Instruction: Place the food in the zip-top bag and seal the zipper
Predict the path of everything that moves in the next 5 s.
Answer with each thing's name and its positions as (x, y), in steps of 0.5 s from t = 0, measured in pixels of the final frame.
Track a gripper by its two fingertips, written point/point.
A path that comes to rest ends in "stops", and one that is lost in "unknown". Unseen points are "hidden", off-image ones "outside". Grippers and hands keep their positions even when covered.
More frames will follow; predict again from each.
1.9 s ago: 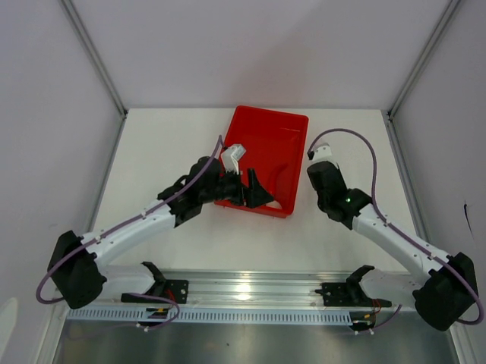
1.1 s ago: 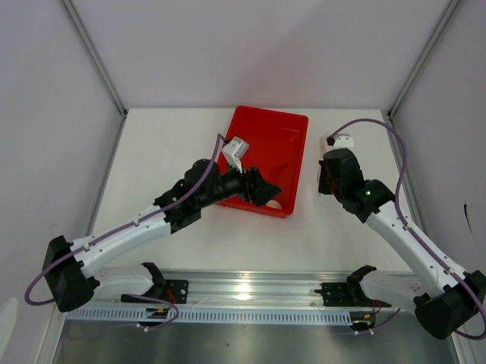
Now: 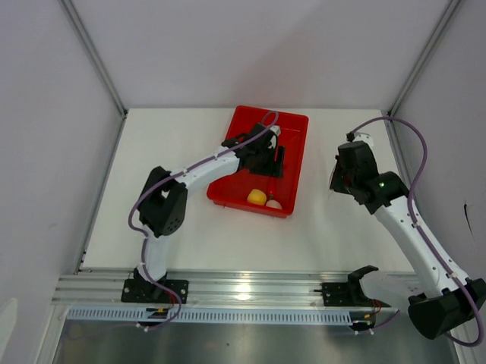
red chili pepper: (276, 179) (276, 179) (274, 179) (274, 181) (280, 188) (281, 204) (290, 215) (296, 214) (295, 214) (293, 212) (291, 210)
clear zip-top bag: (339, 173) (338, 172) (338, 174) (338, 174) (340, 173) (338, 174) (332, 179) (325, 181) (323, 182) stops
robot's left gripper: (266, 174)/(282, 176) (266, 179)/(282, 180) (265, 186)/(277, 186) (269, 185)/(274, 186) (274, 170)/(278, 170) (271, 211)/(276, 213) (280, 224)/(285, 227) (288, 222)/(292, 224) (286, 221)/(290, 224) (284, 220)/(289, 222) (283, 218)/(288, 220)
robot's right gripper: (337, 181)/(337, 181) (336, 182)/(336, 182) (336, 183)/(336, 183) (337, 183)/(337, 183) (341, 181)/(341, 181) (337, 182)/(337, 182) (330, 187)/(330, 187) (323, 189)/(323, 189) stops

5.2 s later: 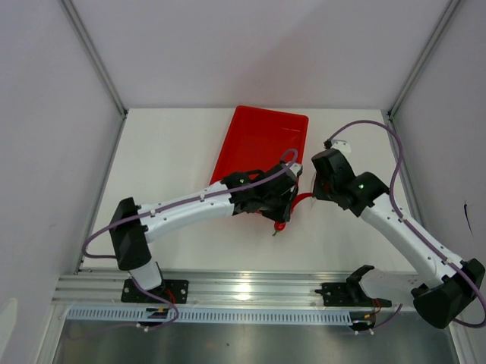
red chili pepper: (290, 209) (295, 199) (296, 199) (295, 210) (291, 210) (284, 208) (280, 210) (280, 211) (282, 210) stops
clear zip-top bag: (319, 184) (313, 188) (311, 193) (308, 198) (301, 205) (293, 209) (285, 213) (281, 212) (282, 210) stops
robot's left gripper: (283, 216)/(288, 218) (287, 205)/(292, 206) (290, 207)/(295, 209) (287, 219)/(292, 221) (283, 217)/(288, 219) (273, 212)/(278, 214) (270, 209)/(279, 212) (262, 205)/(273, 210) (259, 216)/(267, 220) (266, 221)/(270, 222) (277, 217)/(277, 217)
robot's right gripper: (319, 189)/(319, 189) (312, 192)/(312, 192) (306, 197)/(306, 197) (302, 200)/(302, 200) (292, 210)/(292, 210) (282, 216)/(282, 216) (275, 218)/(275, 218) (274, 219)/(274, 219) (277, 215)/(277, 215) (277, 215)/(277, 215) (288, 218)/(288, 218)

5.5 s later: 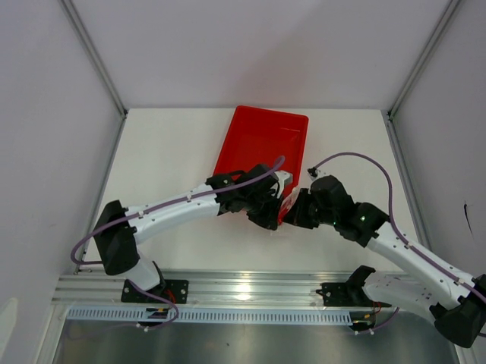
red chili pepper: (286, 212) (285, 215) (284, 218) (287, 219) (291, 218) (295, 217) (303, 219) (298, 222) (292, 223) (290, 224) (289, 225)
clear zip-top bag: (287, 211) (288, 212) (287, 213) (290, 214) (294, 213) (299, 212) (306, 214) (301, 216) (296, 218) stops
robot's left gripper: (273, 226)/(276, 228) (267, 225)/(276, 231) (268, 225)/(271, 227) (273, 229)/(273, 229) (282, 234)/(282, 234) (285, 236)/(285, 236) (272, 221)/(277, 225) (276, 222)/(283, 228) (280, 222)/(287, 228) (283, 223)/(290, 228) (287, 222)/(287, 222)
robot's right gripper: (283, 219)/(283, 219) (282, 221)/(282, 221) (281, 221)/(281, 221) (282, 219)/(282, 219) (288, 221)/(288, 221) (297, 215)/(297, 215) (304, 220)/(304, 220) (296, 225)/(296, 225) (293, 226)/(293, 226) (290, 227)/(290, 227) (297, 231)/(297, 231)

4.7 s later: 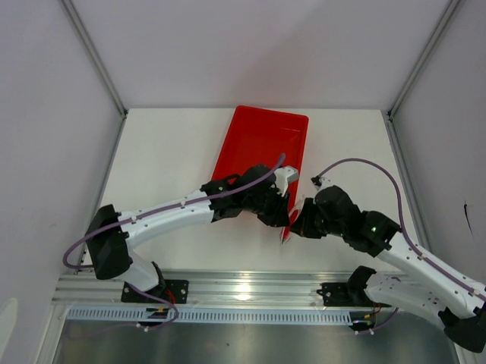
red chili pepper: (289, 225) (289, 225) (289, 234) (292, 242) (294, 243) (293, 243) (291, 244) (289, 247) (293, 246) stops
clear zip-top bag: (293, 220) (295, 219) (293, 229) (295, 237) (297, 239) (297, 239) (296, 239) (293, 242) (301, 241) stops
robot's left gripper: (287, 222)/(289, 223) (283, 222)/(283, 222) (284, 233)/(284, 233) (289, 239)/(289, 239) (293, 240)/(293, 240) (295, 240)/(295, 240) (297, 241)/(297, 241) (302, 247)/(302, 247) (299, 244)/(299, 244) stops
robot's right gripper: (290, 228)/(290, 228) (303, 234)/(303, 234) (303, 246)/(303, 246) (300, 247)/(307, 249) (294, 244)/(295, 244) (294, 247)/(295, 247) (292, 250)/(295, 252) (290, 251)/(292, 251) (301, 245)/(304, 246) (304, 238)/(311, 241) (303, 240)/(311, 242)

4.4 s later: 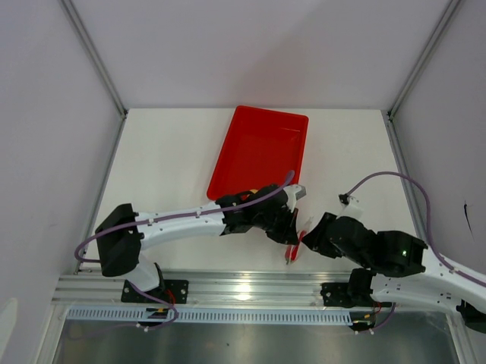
red chili pepper: (295, 246) (297, 246) (292, 247) (320, 248) (316, 241) (317, 238) (316, 233) (315, 231) (314, 231) stops
clear zip-top bag: (299, 241) (299, 241) (299, 240) (319, 240) (320, 237) (318, 232) (318, 228) (317, 225) (316, 224) (315, 224) (312, 222)
robot's left gripper: (298, 242)/(298, 242) (297, 242)/(297, 242) (298, 242)/(298, 242) (304, 240)/(304, 240) (295, 227)/(306, 234) (262, 172)/(281, 175) (251, 173)/(274, 178) (244, 182)/(266, 187) (245, 193)/(263, 196) (247, 199)/(261, 201) (252, 174)/(267, 176)
robot's right gripper: (303, 239)/(309, 241) (305, 240)/(313, 242) (305, 244)/(305, 244) (324, 236)/(324, 236) (328, 238)/(328, 238) (324, 230)/(324, 230) (321, 224)/(321, 224) (320, 222)/(320, 222) (318, 222)/(318, 222) (318, 221)/(318, 221) (313, 219)/(313, 219)

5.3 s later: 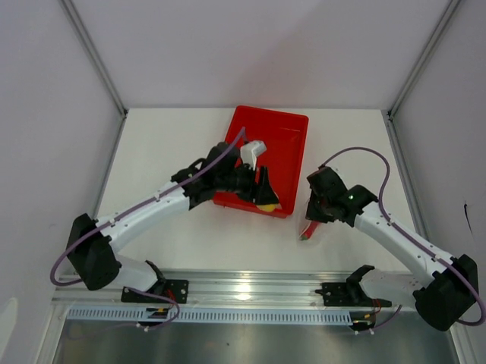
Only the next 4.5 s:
red chili pepper: (311, 227) (304, 228) (308, 232) (308, 234) (306, 237) (303, 238) (300, 238) (297, 238) stops
clear zip-top bag: (311, 221) (304, 219) (307, 224) (306, 229) (304, 237) (302, 238) (302, 231) (300, 227) stops
yellow food piece: (267, 205) (288, 221) (294, 224) (292, 223) (286, 219) (284, 221) (283, 226) (276, 230) (270, 219) (275, 187)
robot's left gripper: (266, 197)/(278, 201) (294, 217)/(301, 219) (297, 220)/(305, 221) (293, 218)/(302, 218) (286, 216)/(297, 217) (284, 219)/(297, 221) (282, 223)/(294, 228) (275, 224)/(286, 231) (265, 205)/(278, 209) (271, 187)/(285, 190)
robot's right gripper: (309, 217)/(309, 217) (301, 218)/(301, 218) (304, 223)/(304, 223) (298, 223)/(298, 223) (291, 223)/(291, 223) (292, 228)/(292, 228) (300, 227)/(300, 227) (296, 229)/(296, 229) (299, 228)/(299, 228) (299, 226)/(299, 226)

